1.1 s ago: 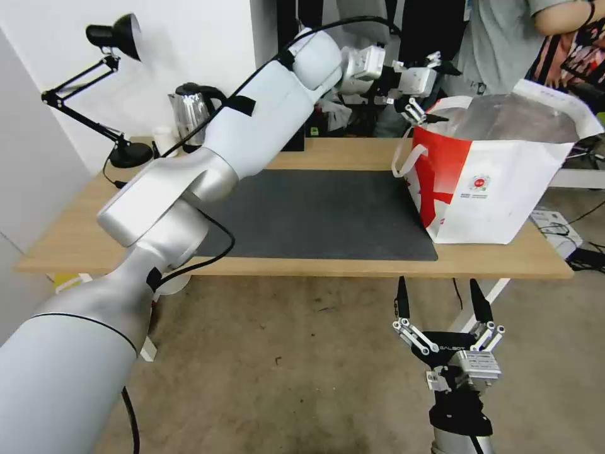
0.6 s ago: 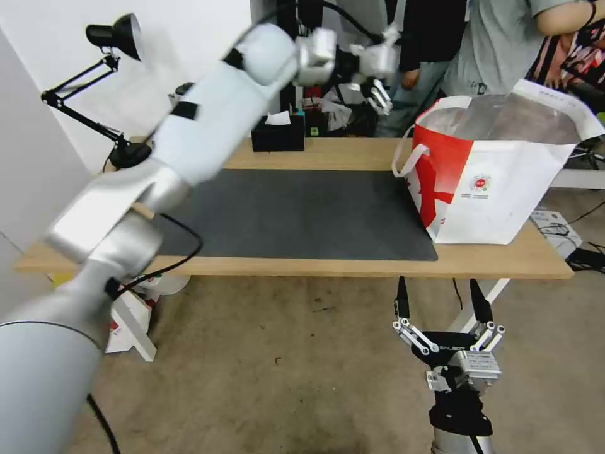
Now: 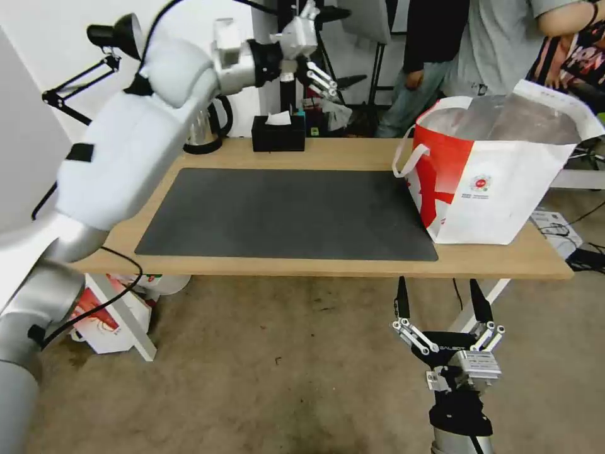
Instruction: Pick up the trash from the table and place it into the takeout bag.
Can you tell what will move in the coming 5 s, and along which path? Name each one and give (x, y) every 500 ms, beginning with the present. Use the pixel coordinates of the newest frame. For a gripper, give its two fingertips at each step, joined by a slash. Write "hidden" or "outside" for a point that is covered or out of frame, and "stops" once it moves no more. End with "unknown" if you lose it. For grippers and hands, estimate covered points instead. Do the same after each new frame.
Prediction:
robot's left gripper: (345, 13)/(361, 74) (234, 8)/(275, 56) (139, 52)/(197, 83) (89, 89)/(157, 110) (70, 148)/(139, 162) (80, 205)/(145, 213) (108, 235)/(169, 244) (118, 241)/(177, 251) (116, 257)/(174, 265) (111, 273)/(168, 278) (104, 276)/(161, 280)

